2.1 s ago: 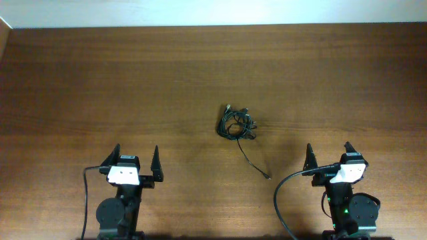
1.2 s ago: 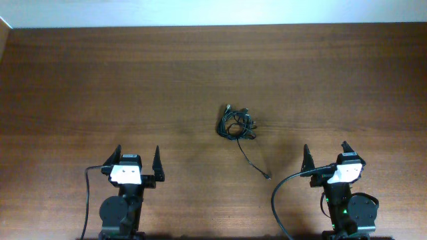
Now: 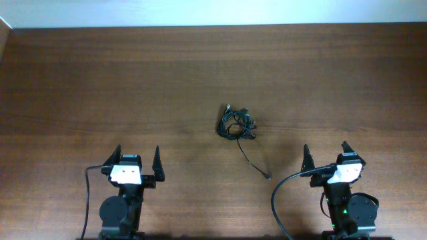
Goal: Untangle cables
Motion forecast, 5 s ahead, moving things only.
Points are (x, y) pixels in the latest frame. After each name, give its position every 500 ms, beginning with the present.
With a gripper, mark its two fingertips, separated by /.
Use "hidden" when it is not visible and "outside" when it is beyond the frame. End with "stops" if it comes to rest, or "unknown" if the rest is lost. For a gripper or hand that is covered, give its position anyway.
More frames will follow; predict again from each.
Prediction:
robot's left gripper: (121, 146)/(156, 147) (121, 146)/(156, 147) (121, 146)/(156, 147) (121, 146)/(156, 147) (121, 146)/(156, 147) (121, 146)/(156, 147) (119, 146)/(155, 147) (131, 99)/(167, 104) (141, 98)/(173, 102) (151, 99)/(181, 105) (199, 109)/(223, 121)

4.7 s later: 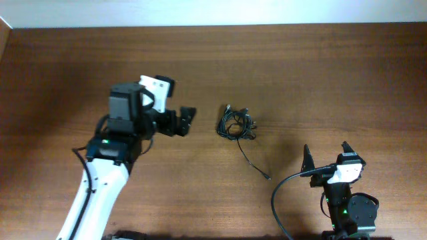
tangled black cable bundle: (237, 125) (233, 127) (228, 129) (210, 111) (210, 114) (214, 124) (214, 131) (209, 125) (210, 125) (215, 128) (215, 115)
robot's left gripper: (162, 102)/(192, 110) (206, 111)/(227, 124) (216, 125)/(216, 125) (190, 110)/(190, 110) (191, 113)/(191, 113) (203, 114)/(203, 114) (198, 130)/(198, 130) (193, 116)/(193, 116) (176, 109)/(176, 109) (202, 115)/(202, 115) (209, 91)/(209, 91)
robot's right gripper: (307, 145)/(342, 143) (307, 145)/(342, 143) (307, 145)/(342, 143) (307, 145)/(342, 143) (277, 173)/(286, 156) (229, 137)/(233, 145) (223, 129)/(223, 129) (214, 137)/(214, 137) (233, 138)/(238, 139) (232, 131)/(234, 132) (230, 142)/(231, 142)

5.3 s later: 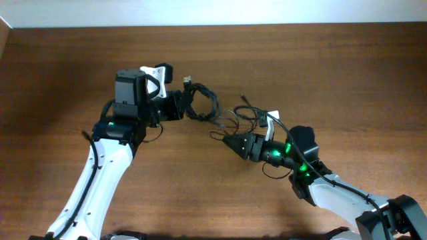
tangled black cable bundle: (209, 109) (222, 116) (209, 121) (212, 127) (218, 130) (224, 133) (222, 146) (222, 147) (217, 138) (211, 130) (221, 131)
robot's left gripper: (191, 98)/(191, 98) (203, 106)/(203, 106) (188, 111)/(188, 111) (186, 128)/(186, 128) (190, 129)/(190, 129) (195, 139)/(211, 129) (199, 132)/(210, 138) (207, 141)/(211, 144) (215, 138)/(215, 138) (195, 121)/(195, 121) (209, 128)/(209, 128)
robot's right gripper: (225, 140)/(230, 140) (228, 131)/(228, 135) (224, 147)/(230, 154) (223, 140)/(226, 148) (226, 133)/(228, 141) (230, 139)/(230, 139) (230, 153)/(230, 153) (229, 154)/(229, 154) (229, 153)/(229, 153) (229, 151)/(231, 152) (220, 138)/(220, 138)

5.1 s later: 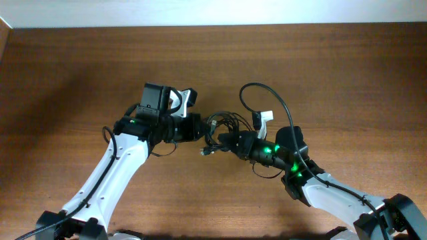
tangled black cable bundle: (223, 131) (221, 137) (217, 152) (223, 161) (223, 159) (218, 144) (215, 132) (221, 133) (212, 134) (211, 132) (222, 132)
robot's left gripper: (209, 128)/(209, 128) (202, 128)/(208, 126) (190, 118)/(204, 128) (223, 134)/(229, 147) (224, 150)/(225, 152) (198, 120)/(198, 120) (208, 126)/(208, 126) (220, 131)/(220, 131) (207, 124)/(207, 124) (209, 122)/(209, 122) (222, 120)/(222, 120)
robot's right gripper: (220, 138)/(220, 138) (214, 143)/(214, 143) (228, 159)/(228, 159) (231, 173)/(231, 173) (231, 173)/(231, 173) (232, 153)/(241, 150) (217, 155)/(224, 146) (218, 139)/(227, 136) (212, 145)/(219, 145) (213, 141)/(221, 141) (214, 138)/(223, 136)

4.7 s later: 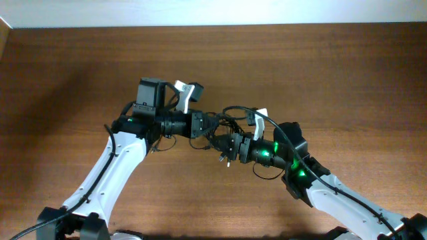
tangled black cable bundle: (219, 133) (224, 131) (214, 124) (204, 117) (201, 114) (217, 118) (200, 111) (215, 120) (216, 125) (212, 123) (218, 127)
robot's left gripper: (217, 123)/(217, 123) (224, 121)/(224, 121) (223, 120)/(223, 120) (210, 119)/(210, 119) (189, 89)/(189, 89) (217, 105)/(217, 105) (171, 88)/(171, 88) (214, 103)/(214, 103) (207, 108)/(207, 108) (185, 96)/(185, 96) (220, 112)/(220, 112)
robot's right gripper: (213, 140)/(222, 138) (215, 137)/(222, 136) (220, 135)/(220, 135) (224, 126)/(224, 126) (241, 124)/(247, 127) (246, 119)/(248, 119) (265, 124)/(266, 125) (240, 122)/(246, 122) (235, 120)/(235, 120) (233, 129)/(237, 131) (233, 126)/(237, 127)

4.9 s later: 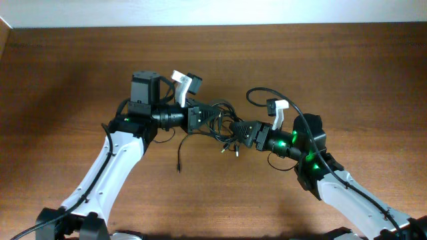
tangled black cable bundle: (219, 127) (215, 129) (186, 117) (191, 122) (196, 127) (209, 128) (220, 128) (218, 131) (213, 134) (206, 134) (190, 133)
robot's left gripper: (217, 110)/(217, 110) (201, 101)/(201, 101) (165, 101)/(165, 101) (188, 111)/(188, 111) (188, 115)/(188, 115) (186, 115)/(186, 115) (217, 113)/(217, 113) (209, 112)/(209, 112) (212, 111)/(212, 111) (185, 123)/(185, 123) (166, 119)/(166, 119)
robot's right gripper: (232, 125)/(241, 126) (234, 134)/(234, 134) (236, 148)/(236, 148) (233, 142)/(250, 151) (233, 142)/(250, 151) (233, 141)/(251, 150) (228, 125)/(241, 126) (228, 136)/(243, 128) (227, 138)/(231, 135) (229, 127)/(229, 127) (250, 124)/(261, 128)

